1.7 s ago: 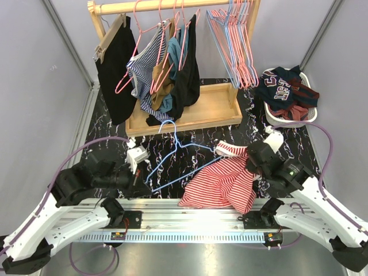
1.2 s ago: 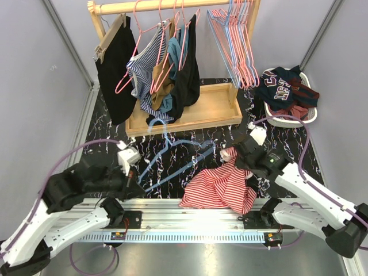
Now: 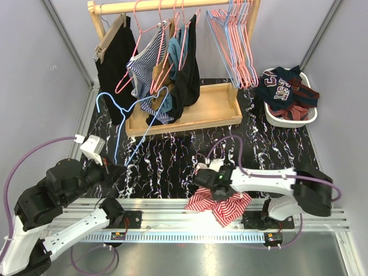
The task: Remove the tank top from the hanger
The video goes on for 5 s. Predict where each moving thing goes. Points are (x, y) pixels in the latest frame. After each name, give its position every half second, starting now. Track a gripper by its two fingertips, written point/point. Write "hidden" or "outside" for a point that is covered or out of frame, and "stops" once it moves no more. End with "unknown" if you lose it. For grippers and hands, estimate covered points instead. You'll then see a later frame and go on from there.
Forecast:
red and white striped tank top: (220, 201) (260, 121) (295, 49) (282, 84) stops
light blue hanger: (131, 121) (143, 123) (153, 125) (151, 128) (155, 135) (183, 169) (181, 195) (183, 196) (184, 189) (193, 169) (242, 98)
robot's left gripper: (126, 167)/(126, 167) (134, 167)/(134, 167) (143, 171)/(143, 171) (141, 174)/(141, 174) (142, 179)/(142, 179) (148, 207)/(148, 207) (142, 227)/(142, 227) (143, 227)/(143, 227) (142, 227)/(142, 227) (120, 177)/(135, 189) (124, 169)/(141, 178)
robot's right gripper: (221, 198)/(221, 198) (265, 137)/(265, 137) (299, 53)/(299, 54) (278, 95)/(279, 96) (290, 82)/(302, 99) (249, 145)/(262, 148) (234, 194)/(231, 178) (234, 216)/(229, 205) (232, 217)/(232, 217) (235, 199)/(235, 199) (252, 141)/(252, 141)

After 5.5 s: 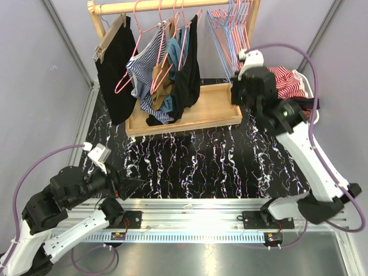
light blue hanger: (228, 46) (219, 39) (222, 39) (223, 43) (221, 43) (221, 43) (221, 42) (227, 44) (232, 47) (235, 49) (235, 49)
black tank top: (184, 81) (184, 81) (184, 81) (184, 81) (184, 81) (184, 81) (186, 81) (193, 79) (200, 77) (207, 77) (216, 88)
pink hanger: (187, 33) (187, 33) (187, 33) (187, 33) (187, 33) (189, 33) (185, 34) (193, 34) (201, 34) (210, 35) (221, 51)
wooden clothes rack: (179, 69) (179, 69) (179, 69) (179, 69) (179, 69) (179, 69) (179, 69) (184, 69) (190, 70) (193, 70) (193, 70)
robot's left gripper: (127, 171)/(142, 180) (127, 172)/(141, 182) (128, 173)/(142, 183) (130, 173)/(144, 182) (125, 176)/(137, 186) (124, 178)/(136, 188) (123, 178)/(135, 188) (125, 177)/(136, 187) (127, 175)/(139, 185) (127, 175)/(140, 184) (129, 172)/(142, 182)
robot's right gripper: (233, 89)/(233, 89) (224, 75)/(224, 75) (218, 96)/(240, 93) (173, 114)/(194, 107) (161, 78)/(184, 76) (186, 78)/(193, 78) (194, 76)/(194, 76) (211, 79)/(211, 79) (219, 79)/(219, 79) (217, 68)/(217, 68) (233, 98)/(233, 98)

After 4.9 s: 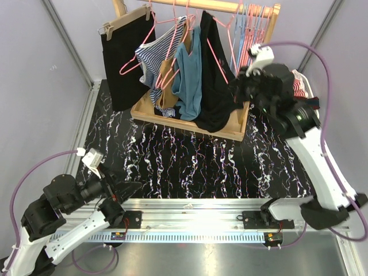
light blue hanger: (236, 49) (233, 52) (235, 52) (234, 52) (234, 52) (233, 52) (230, 52) (229, 52) (227, 52) stops
black tank top: (217, 82) (214, 112) (212, 132) (218, 147) (225, 162) (197, 191) (195, 192) (194, 187) (191, 189) (192, 191) (190, 194)
pink hanger: (222, 41) (216, 92) (221, 95) (228, 103) (235, 112) (187, 137) (183, 138) (179, 132) (188, 140) (201, 153) (200, 165)
robot's left gripper: (128, 173)/(141, 183) (133, 169)/(146, 179) (133, 168)/(146, 178) (135, 168)/(147, 180) (136, 168)/(148, 179) (135, 165)/(148, 176) (141, 161)/(157, 169) (143, 158)/(159, 164) (135, 154)/(135, 154) (127, 155)/(127, 155) (122, 151)/(122, 151)
robot's right gripper: (230, 84)/(230, 84) (233, 136)/(233, 136) (247, 152)/(247, 152) (245, 161)/(245, 161) (265, 162)/(265, 162) (215, 165)/(215, 165) (214, 173)/(214, 173) (208, 169)/(208, 169) (219, 174)/(219, 174) (239, 186)/(239, 186) (240, 198)/(240, 198)

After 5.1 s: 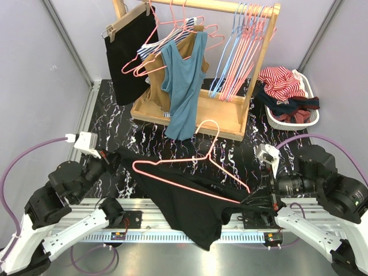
black tank top: (189, 195) (211, 207) (213, 207) (209, 209) (207, 209) (206, 210) (206, 210) (207, 209) (206, 209) (204, 207) (204, 207)
pink hanger: (198, 168) (225, 139) (222, 146) (192, 186) (186, 205) (187, 209) (186, 209) (184, 194) (181, 195) (177, 176) (158, 150)
robot's left gripper: (123, 150)/(123, 150) (129, 151)/(149, 157) (127, 159)/(143, 171) (146, 175)/(154, 193) (150, 197)/(148, 217) (140, 175)/(149, 194) (146, 184)/(148, 207) (150, 212)/(147, 227) (148, 221)/(148, 221) (146, 206)/(146, 206) (135, 180)/(135, 180)
robot's right gripper: (241, 202)/(241, 202) (253, 182)/(253, 182) (237, 187)/(237, 187) (235, 211)/(235, 211) (238, 214)/(238, 214) (241, 223)/(241, 223) (240, 222)/(240, 222) (235, 211)/(235, 211) (233, 206)/(233, 206) (232, 176)/(251, 164) (219, 179)/(239, 174)

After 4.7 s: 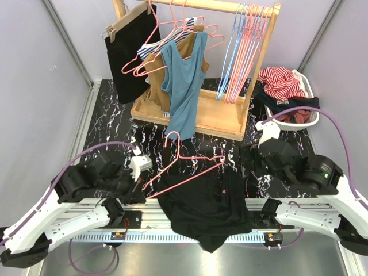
black tank top: (204, 207) (204, 207) (201, 207) (240, 161) (276, 117) (282, 101) (280, 92) (285, 92) stops
pink hanger: (177, 170) (141, 131) (130, 122) (128, 119) (130, 118) (131, 119) (130, 121) (156, 143) (170, 172) (173, 194) (176, 214)
robot's left gripper: (146, 200)/(146, 200) (126, 170)/(126, 170) (127, 169)/(127, 169) (128, 167)/(128, 167) (131, 167)/(131, 167) (129, 168)/(129, 168) (132, 170)/(132, 170) (145, 185)/(145, 185) (146, 210)/(146, 210) (139, 235)/(139, 235) (132, 245)/(132, 245)
robot's right gripper: (237, 164)/(259, 158) (205, 200)/(223, 194) (195, 207)/(196, 207) (236, 156)/(238, 156) (286, 118)/(287, 119) (307, 48)/(309, 50) (281, 88)/(287, 94) (292, 67)/(304, 84) (260, 120)/(272, 129) (230, 191)/(228, 177) (232, 214)/(232, 198)

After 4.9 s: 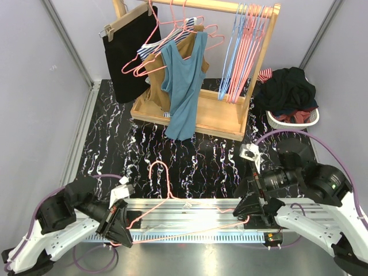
light blue hanger: (229, 52) (229, 52) (229, 52) (229, 52) (229, 52) (231, 52) (233, 52) stops
pink hanger: (175, 214) (178, 214) (182, 210) (192, 187) (224, 102) (235, 57) (232, 46) (228, 45) (230, 48) (232, 52) (233, 53)
robot's left gripper: (132, 245)/(132, 245) (134, 244)/(134, 244) (136, 241)/(136, 241) (120, 180)/(134, 193) (110, 173)/(128, 181) (115, 177)/(131, 185) (114, 179)/(129, 187) (113, 181)/(127, 189) (113, 181)/(128, 189) (122, 176)/(135, 185) (134, 172)/(148, 180)
robot's right gripper: (233, 212)/(232, 196) (236, 230)/(232, 222) (232, 231)/(232, 231) (232, 216)/(232, 216) (244, 147)/(244, 147) (229, 102)/(229, 102) (223, 86)/(223, 86) (215, 80)/(215, 80) (212, 94)/(234, 98) (199, 180)/(214, 176) (224, 164)/(224, 164)

